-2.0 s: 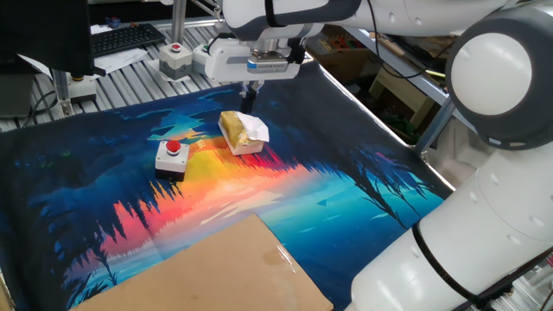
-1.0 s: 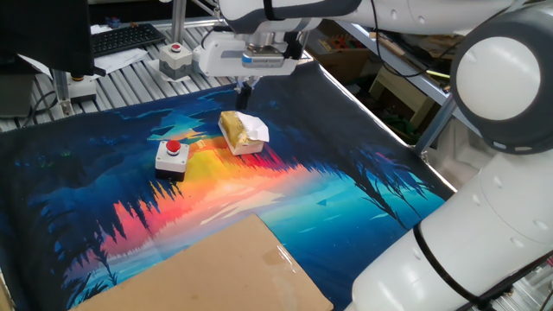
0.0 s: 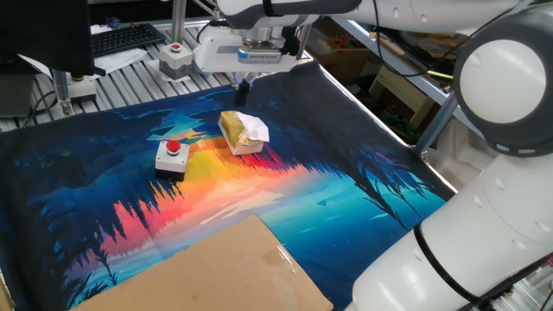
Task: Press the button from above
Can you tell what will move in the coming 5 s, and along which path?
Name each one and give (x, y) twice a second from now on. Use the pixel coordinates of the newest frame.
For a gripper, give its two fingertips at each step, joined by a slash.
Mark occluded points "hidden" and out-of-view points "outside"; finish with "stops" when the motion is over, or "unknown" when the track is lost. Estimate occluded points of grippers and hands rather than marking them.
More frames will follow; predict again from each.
robot gripper: (236, 105)/(240, 106) (235, 102)/(240, 103) (228, 98)/(232, 99) (222, 94)/(227, 95) (214, 87)/(219, 88) (207, 83)/(212, 84) (201, 82)/(206, 83) (198, 81)/(203, 82) (197, 80)/(201, 81) (195, 82)/(200, 83) (190, 87)/(195, 88)

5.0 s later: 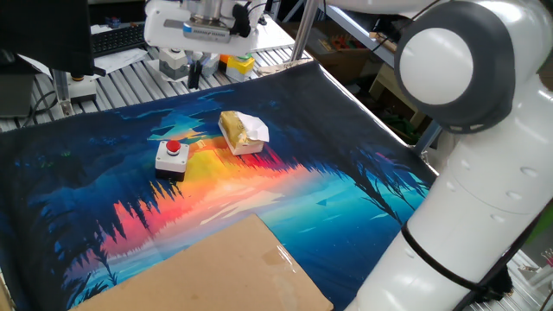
robot gripper: (190, 87)/(195, 88) (185, 94)/(189, 95) (176, 113)/(181, 114) (171, 129)/(175, 130) (170, 132)/(175, 132) (169, 134)/(174, 134) (169, 137)/(174, 137) (169, 140)/(174, 140) (169, 144)/(174, 144) stops

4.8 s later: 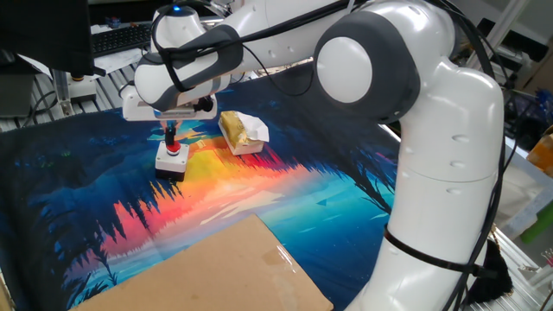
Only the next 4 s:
robot gripper: (168, 145)/(172, 145) (169, 146)/(173, 146) (169, 146)/(174, 146) (170, 145)/(174, 145) (170, 145)/(175, 145) (170, 145)/(175, 145) (169, 139)/(174, 139) (167, 126)/(172, 126) (167, 119)/(171, 120)

